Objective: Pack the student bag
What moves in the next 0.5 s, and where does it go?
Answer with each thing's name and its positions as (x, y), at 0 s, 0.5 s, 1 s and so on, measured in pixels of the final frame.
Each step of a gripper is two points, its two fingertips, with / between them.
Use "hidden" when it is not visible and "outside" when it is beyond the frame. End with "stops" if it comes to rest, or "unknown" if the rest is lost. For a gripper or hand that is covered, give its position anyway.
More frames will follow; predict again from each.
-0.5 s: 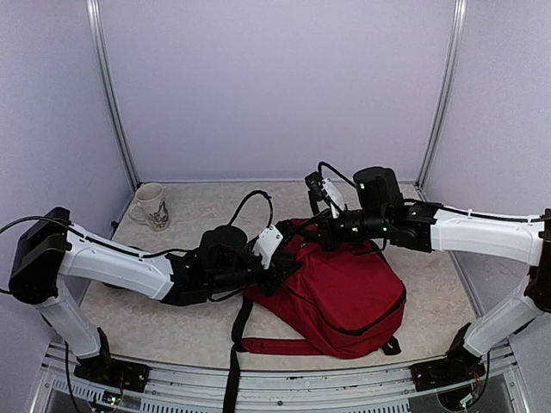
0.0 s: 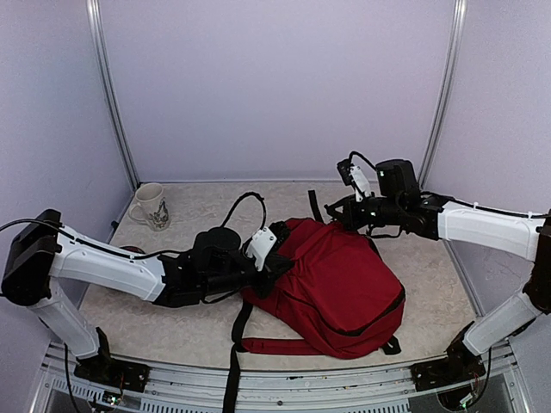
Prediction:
robot's left gripper: (292, 264)/(292, 265) (275, 272)/(276, 272)
robot's right gripper: (330, 209)/(330, 209) (349, 227)/(349, 227)

